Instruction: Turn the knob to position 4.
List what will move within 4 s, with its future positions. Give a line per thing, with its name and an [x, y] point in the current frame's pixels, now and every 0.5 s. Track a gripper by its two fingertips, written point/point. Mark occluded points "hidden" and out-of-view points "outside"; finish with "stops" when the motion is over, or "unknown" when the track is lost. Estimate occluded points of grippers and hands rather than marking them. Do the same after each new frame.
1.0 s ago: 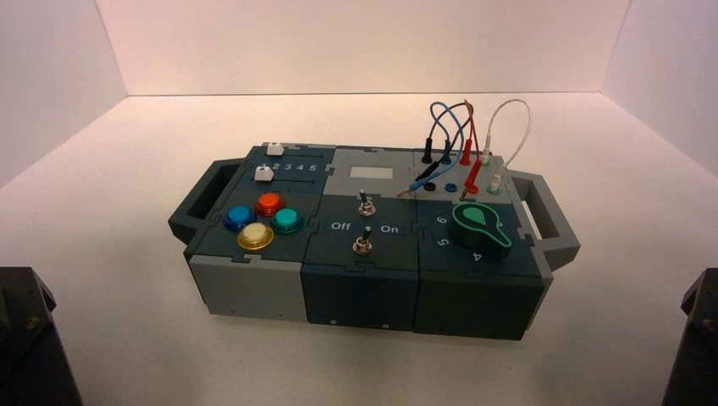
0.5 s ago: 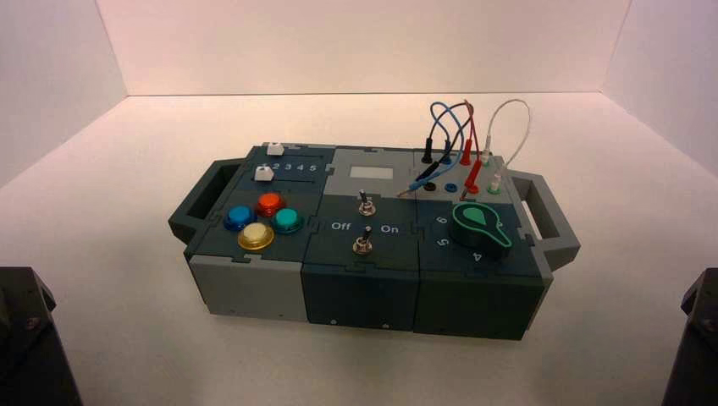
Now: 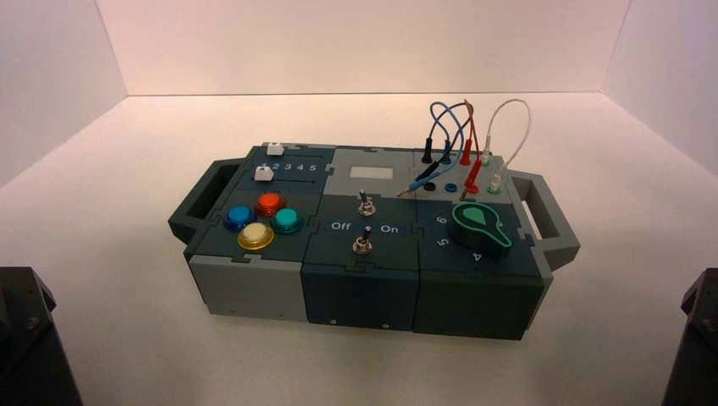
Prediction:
robot's left gripper: outside [195, 24]/[195, 24] [250, 65]/[251, 65] [289, 93]/[289, 93] [296, 69]/[296, 69] [298, 67]/[298, 67] [298, 69]/[298, 69] [297, 67]/[297, 67] [296, 62]/[296, 62]
robot's right gripper: outside [621, 50]/[621, 50] [573, 97]/[573, 97] [569, 140]/[569, 140] [558, 185]/[558, 185] [538, 209]/[539, 209] [503, 241]/[503, 241] [499, 250]/[500, 250] [520, 252]/[520, 251]

